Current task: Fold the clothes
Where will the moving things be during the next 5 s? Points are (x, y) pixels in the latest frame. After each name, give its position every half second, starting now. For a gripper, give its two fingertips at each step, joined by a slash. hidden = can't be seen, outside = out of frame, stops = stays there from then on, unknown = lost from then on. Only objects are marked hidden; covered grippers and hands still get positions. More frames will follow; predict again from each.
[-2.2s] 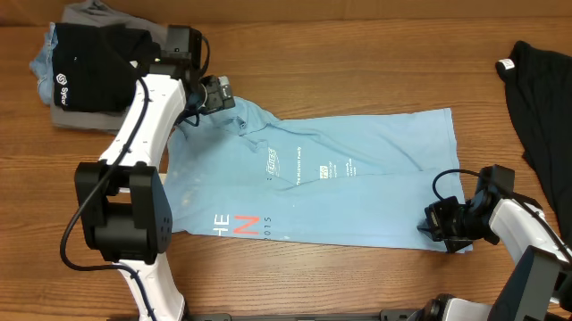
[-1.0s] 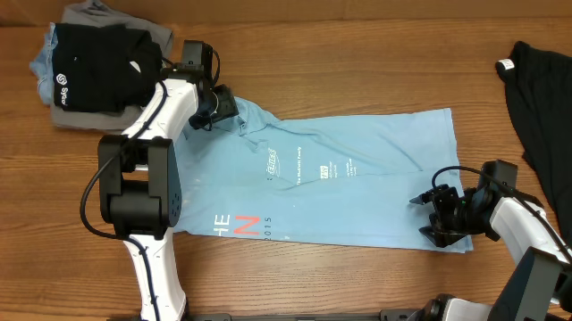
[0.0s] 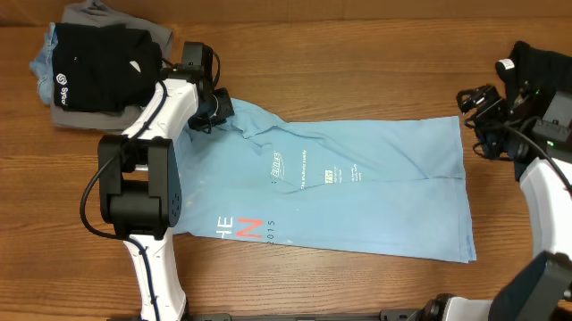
light blue printed T-shirt: (317, 184) (317, 184) (317, 184) (317, 184) (317, 184) (318, 183) (319, 188) (319, 195) (317, 200) stops
robot's left gripper: (221, 119)/(221, 119) (220, 121)/(222, 121) (219, 122)/(223, 120) (219, 122)/(223, 120) (220, 121)/(220, 121) (216, 113)/(216, 113) (199, 122)/(199, 122) (190, 147)/(190, 147) (188, 181)/(188, 181) (189, 196)/(190, 196) (187, 210)/(193, 210)
robot's right gripper: (458, 95)/(477, 127) (456, 91)/(482, 120) (434, 108)/(466, 127) (436, 113)/(463, 127) (452, 122)/(454, 123) (462, 120)/(462, 121) (471, 129)/(471, 129) (479, 149)/(479, 149) (480, 169)/(480, 169) (464, 203)/(464, 203) (463, 208)/(463, 208)

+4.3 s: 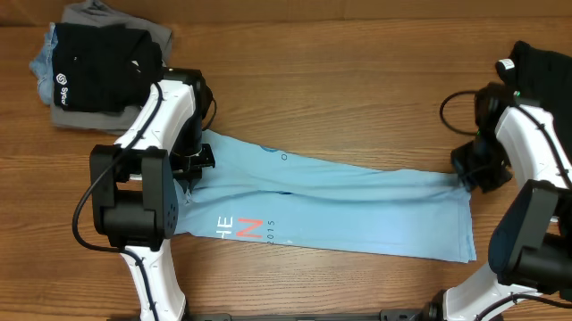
light blue printed T-shirt: (316, 202) (316, 203) (316, 203) (316, 203) (316, 203) (316, 203) (316, 202) (304, 201) (290, 200) (281, 200) (281, 202)
robot's left gripper: (188, 192)/(188, 192) (189, 208)/(195, 208) (186, 211)/(190, 210) (179, 219)/(193, 219) (177, 204)/(193, 203) (217, 177)/(229, 175) (222, 198)/(223, 198) (212, 205)/(212, 205) (181, 213)/(181, 213) (175, 188)/(175, 188) (214, 204)/(214, 204)
robot's right gripper: (470, 190)/(470, 190) (464, 203)/(464, 204) (465, 222)/(465, 222) (462, 214)/(473, 227) (452, 194)/(479, 228) (440, 192)/(447, 198) (425, 206)/(427, 208) (426, 183)/(428, 186) (439, 173)/(439, 173) (426, 188)/(426, 188) (408, 213)/(408, 213)

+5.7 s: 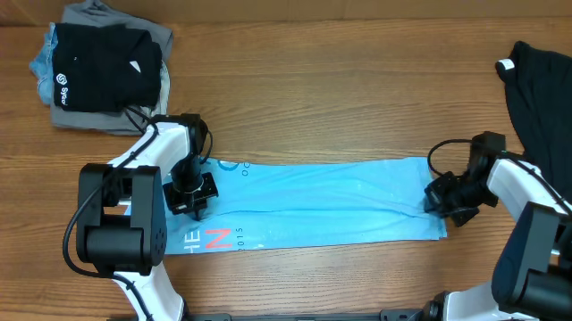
light blue printed T-shirt: (281, 204) (276, 207) (276, 207) (276, 207) (275, 207) (272, 206) (276, 205) (267, 205) (250, 205) (244, 205) (238, 205)
robot's left gripper: (196, 219)/(196, 219) (174, 209)/(179, 208) (149, 211)/(193, 191) (150, 209)/(193, 188) stops
robot's right gripper: (429, 210)/(429, 210) (451, 182)/(452, 183) (447, 162)/(477, 195) (416, 185)/(446, 214) (402, 189)/(429, 216) (407, 210)/(407, 210) (426, 203)/(426, 203) (392, 197)/(392, 197) (338, 202)/(338, 202) (314, 210)/(315, 210) (293, 214)/(294, 214)

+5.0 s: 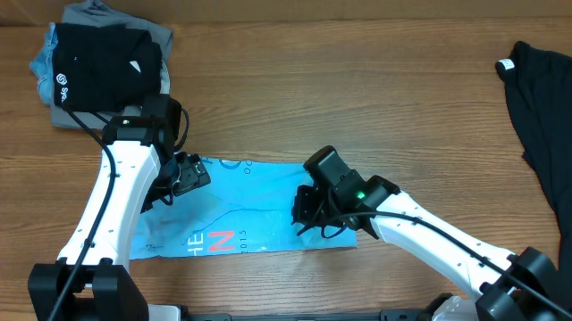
robot's right gripper: (295, 214)/(295, 214) (271, 219)/(288, 221) (283, 212)/(310, 215) (294, 204)/(320, 206) (290, 208)/(312, 210) (300, 210)/(300, 210) (278, 182)/(278, 182) (269, 174)/(278, 176) (272, 191)/(296, 195) (282, 217)/(290, 217) (272, 235)/(276, 235)

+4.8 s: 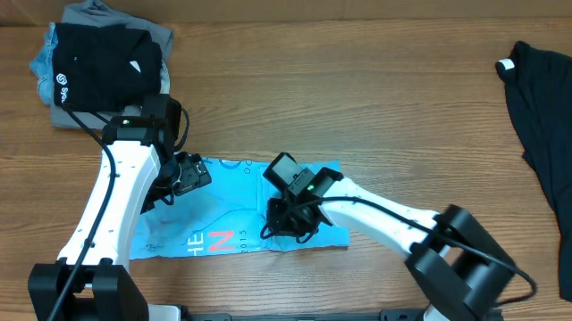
light blue printed T-shirt: (234, 205) (233, 206) (233, 206) (233, 206) (233, 206) (235, 206) (239, 206) (249, 207) (266, 208) (282, 209) (289, 209)
robot's left gripper: (155, 206)/(198, 185) (156, 206)/(198, 185) (156, 202)/(198, 181) (130, 204)/(168, 179) (126, 199)/(159, 176) (138, 201)/(163, 188) (166, 196)/(166, 196) (156, 195)/(156, 195) (197, 183)/(197, 183) (257, 176)/(257, 176) (285, 180)/(285, 180)
robot's right gripper: (274, 231)/(280, 232) (270, 241)/(270, 241) (267, 232)/(298, 233) (273, 220)/(316, 218) (272, 209)/(314, 207) (267, 207)/(309, 205) (268, 207)/(310, 205) (275, 192)/(316, 190) (322, 178)/(362, 182) (321, 190)/(360, 195) (320, 190)/(360, 195)

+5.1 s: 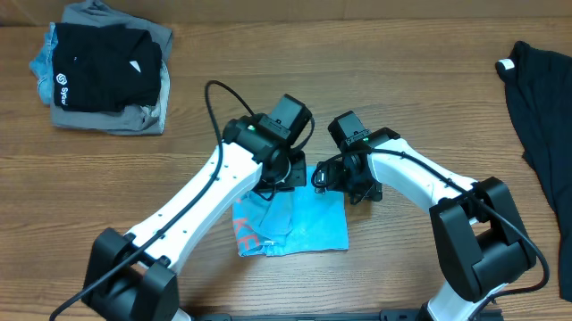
robot's left gripper: (289, 184)/(290, 184) (304, 178)/(306, 178) (294, 184)/(335, 180) (202, 175)/(249, 158) (162, 198)/(206, 175) (165, 214)/(208, 192) stops
robot's right gripper: (320, 190)/(359, 195) (330, 189)/(369, 197) (347, 180)/(385, 192) (352, 140)/(390, 154) (287, 166)/(327, 174) (266, 182)/(305, 191) (271, 177)/(304, 186) (275, 178)/(305, 186) (288, 179)/(296, 181) (329, 156)/(332, 157) (343, 157)/(381, 172)

